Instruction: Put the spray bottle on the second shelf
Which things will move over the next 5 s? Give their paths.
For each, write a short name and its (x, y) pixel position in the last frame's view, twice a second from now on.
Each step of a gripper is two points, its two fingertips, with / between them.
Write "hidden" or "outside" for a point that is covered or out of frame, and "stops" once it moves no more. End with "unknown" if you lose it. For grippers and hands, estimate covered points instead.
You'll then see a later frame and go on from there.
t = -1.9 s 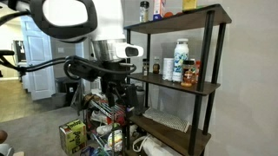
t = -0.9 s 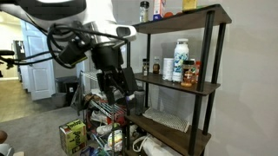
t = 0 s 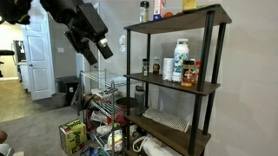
gripper: (108, 58)/(95, 64) (105, 30)/(92, 40) (104, 13)/(91, 26) (104, 13)/(91, 26) (107, 0)/(94, 14) outside/(95, 1) outside/(109, 4) outside/(119, 6) (132, 2)/(121, 7) (132, 3)/(121, 8) (137, 3)/(127, 9)

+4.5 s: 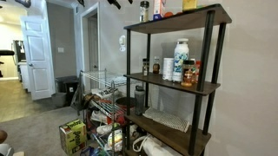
spice jar with black cap: (144, 12) (144, 12) (144, 12) (144, 12) (144, 12) (144, 12) (143, 11) (139, 1) (136, 2) (135, 13) (135, 23)
gripper: (132, 3)/(121, 8) (136, 3)/(126, 9) (142, 2)/(132, 7) (146, 3)/(136, 8) (149, 8)/(139, 12) (149, 10)/(142, 13) (149, 9)/(142, 11) outside outside (140, 5)/(133, 9) (144, 19)/(137, 23)

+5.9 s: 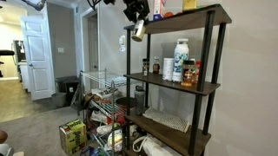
spice jar with black cap: (139, 29) (139, 29) (139, 30) (141, 43) (143, 54) (141, 56) (144, 56) (147, 55) (147, 55) (144, 57) (141, 59)
gripper: (147, 25)/(140, 27) (146, 25)/(139, 27) (147, 25)/(139, 27) (152, 37)/(145, 38) (149, 53)/(143, 52) (149, 51)/(142, 51) (154, 49)/(148, 49) (154, 49)/(148, 50) (153, 49)/(147, 50) (145, 55)/(139, 54) (144, 57)/(138, 56)

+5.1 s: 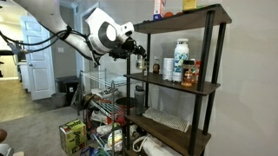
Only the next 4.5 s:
spice jar with black cap: (140, 60) (145, 61) (146, 63) (149, 65) (151, 67) (152, 70) stops
gripper: (145, 56)/(140, 56) (151, 58)/(145, 56) (151, 60)/(145, 59) (155, 62)/(149, 62) (156, 65)/(150, 64) (158, 67)/(152, 66) (159, 66)/(150, 65) (158, 62)/(149, 62) (156, 64)/(146, 63) (150, 67)/(141, 65)

